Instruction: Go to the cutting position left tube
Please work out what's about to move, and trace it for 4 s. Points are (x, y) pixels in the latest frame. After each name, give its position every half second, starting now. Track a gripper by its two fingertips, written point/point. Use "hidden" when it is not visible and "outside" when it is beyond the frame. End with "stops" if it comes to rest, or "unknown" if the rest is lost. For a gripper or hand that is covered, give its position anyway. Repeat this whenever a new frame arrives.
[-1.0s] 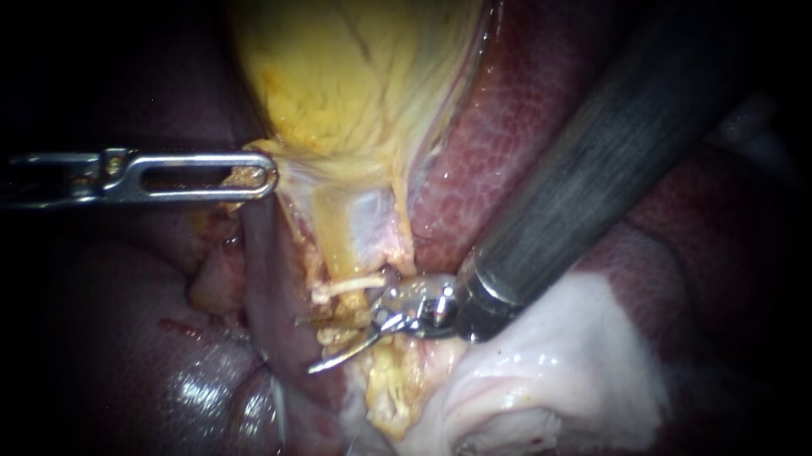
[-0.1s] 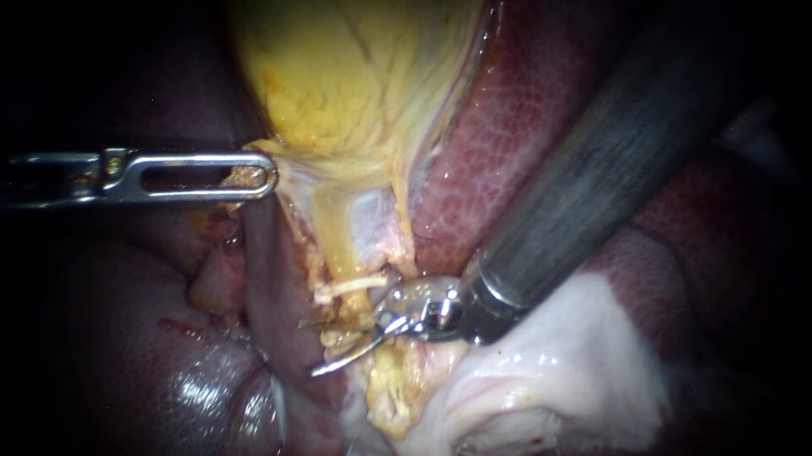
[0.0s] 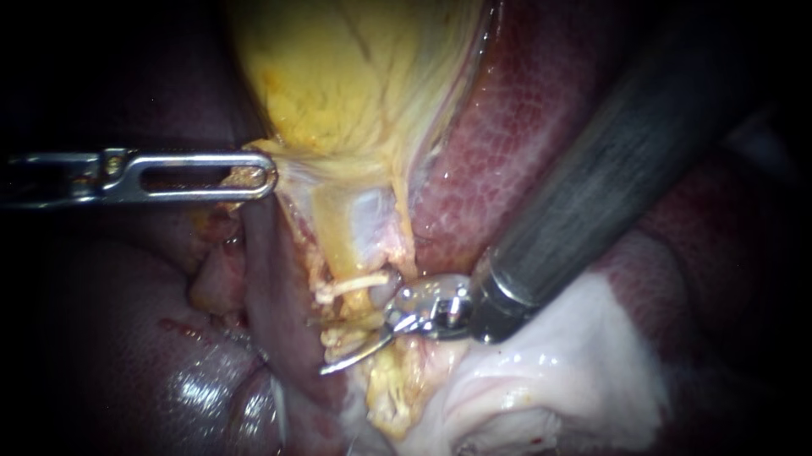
yellowish tube with white clips: (354, 301) (354, 301) (354, 301) (354, 302) (352, 304) (345, 309) (340, 312) stops
right gripper: (320, 372)/(312, 324) (377, 351)/(363, 302) (376, 336)/(369, 291) (354, 339)/(349, 295) (344, 342)/(337, 299) (333, 352)/(323, 307) (319, 357)/(306, 311) (303, 356)/(290, 310) (287, 354)/(273, 308)

